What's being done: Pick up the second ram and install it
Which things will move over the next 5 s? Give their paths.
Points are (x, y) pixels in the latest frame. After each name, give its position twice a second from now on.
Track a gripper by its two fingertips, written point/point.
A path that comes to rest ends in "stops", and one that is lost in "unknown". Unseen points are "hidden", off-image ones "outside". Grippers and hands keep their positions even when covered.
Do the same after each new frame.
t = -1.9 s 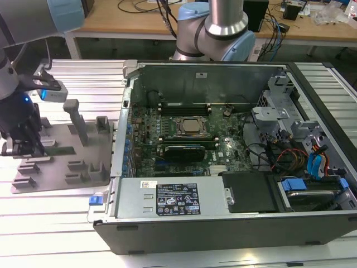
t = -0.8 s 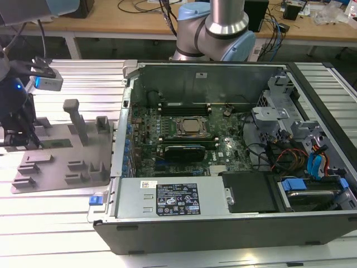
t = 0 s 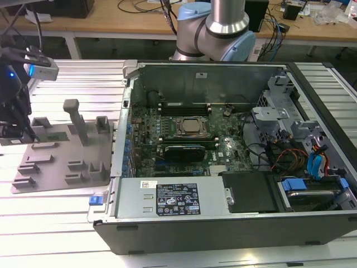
green RAM stick: (33, 138) (30, 134) (26, 128) (22, 122) (18, 118) (15, 114) (12, 109) (8, 105) (5, 100) (4, 98) (4, 96)
gripper: (23, 149)/(23, 150) (20, 145)/(19, 145) (16, 139)/(16, 139) (12, 133)/(12, 134) (9, 128)/(9, 129) (6, 123)/(6, 124) (3, 119)/(2, 119) (0, 115)/(0, 115) outside outside outside

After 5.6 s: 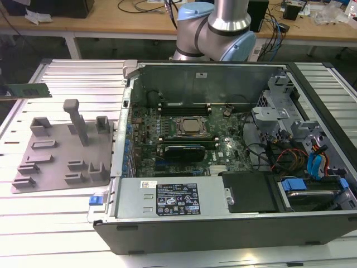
green RAM stick: (3, 93) (21, 93) (39, 93) (50, 92) (60, 92) (71, 92) (85, 91) (102, 88) (116, 86) (128, 84) (137, 82)
gripper: outside (21, 102)/(21, 102) (34, 102)/(34, 102) (45, 102)/(44, 102) (54, 101)/(54, 102) (67, 101)/(67, 101) (79, 99)/(79, 100) (92, 97)/(92, 98) (109, 95)/(109, 95) (120, 93)/(120, 93) (132, 90)/(132, 91)

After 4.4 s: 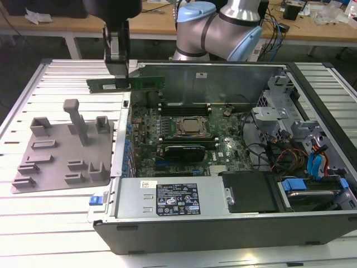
green RAM stick: (126, 84) (135, 83) (142, 81) (148, 79) (157, 82) (165, 84) (174, 86) (181, 88) (187, 90) (191, 92) (194, 94)
gripper: (117, 93)/(117, 94) (129, 91)/(129, 92) (140, 88)/(140, 89) (142, 88)/(142, 88) (149, 89)/(149, 89) (161, 92)/(161, 92) (167, 94)/(167, 94) (173, 95)/(173, 96) (180, 97)/(180, 97) (186, 101)/(186, 101) (191, 103)/(191, 103)

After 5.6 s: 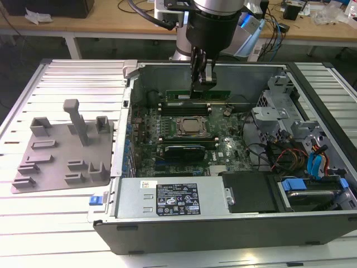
green RAM stick: (198, 95) (198, 96) (197, 99) (197, 103) (196, 108) (196, 112) (195, 116) (195, 120) (194, 123) (194, 127) (193, 129)
gripper: (192, 103)/(192, 103) (192, 103)/(192, 103) (191, 105)/(191, 105) (191, 111)/(191, 111) (190, 116)/(190, 116) (190, 120)/(190, 120) (189, 122)/(189, 123) (189, 127)/(189, 127) (188, 131)/(188, 132) (188, 134)/(188, 135) (187, 137)/(187, 137)

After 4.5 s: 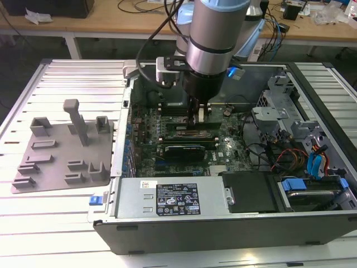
green RAM stick: (194, 127) (193, 129) (193, 131) (192, 134) (191, 135) stops
gripper: (188, 134)/(188, 135) (187, 137)/(187, 137) (187, 139)/(187, 140) (187, 142)/(187, 142) (185, 143)/(185, 144) stops

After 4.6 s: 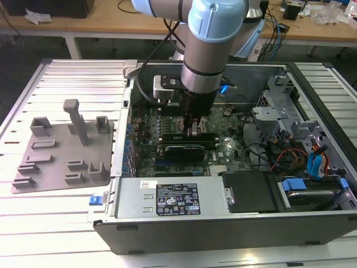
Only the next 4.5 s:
gripper: (184, 145)/(184, 146) (183, 145)/(183, 146) (183, 145)/(183, 146) (183, 146)/(183, 146) (183, 146)/(183, 147) (184, 147)/(184, 148) (184, 144)/(184, 147) (185, 136)/(185, 138) (185, 135)/(185, 135) (197, 137)/(197, 137)

